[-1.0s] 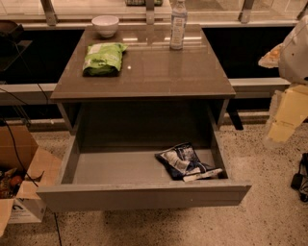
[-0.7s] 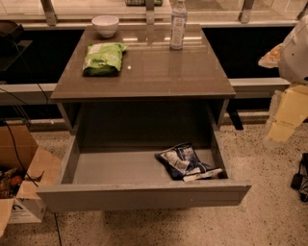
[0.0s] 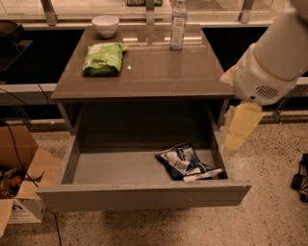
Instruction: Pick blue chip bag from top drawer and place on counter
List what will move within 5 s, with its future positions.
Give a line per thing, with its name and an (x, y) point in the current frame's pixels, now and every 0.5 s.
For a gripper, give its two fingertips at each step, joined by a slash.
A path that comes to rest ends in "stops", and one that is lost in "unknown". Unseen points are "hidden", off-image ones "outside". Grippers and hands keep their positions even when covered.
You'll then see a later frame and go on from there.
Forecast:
blue chip bag: (186, 163) (186, 163) (186, 163) (186, 163) (186, 163) (185, 163) (184, 163) (185, 162) (188, 160) (189, 150) (194, 121)
robot gripper: (229, 153)/(222, 79) (211, 159)/(212, 101) (192, 165)/(203, 122) (189, 169)/(201, 133) (187, 176)/(199, 141) (184, 180)/(196, 146) (183, 181)/(194, 147) (185, 172)/(192, 152) (188, 160)/(189, 157) (189, 149)/(190, 145) (199, 120)/(198, 115)

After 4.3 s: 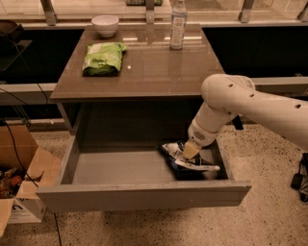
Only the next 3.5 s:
blue chip bag: (187, 160) (192, 131) (198, 101) (197, 77) (185, 64) (173, 50) (169, 60) (171, 68)
robot gripper: (186, 159)/(187, 155) (195, 129)/(195, 125) (205, 100)/(204, 95) (207, 76)/(205, 70) (192, 62)/(191, 56) (178, 47)/(176, 42) (171, 57)/(171, 52) (171, 58)/(172, 48)

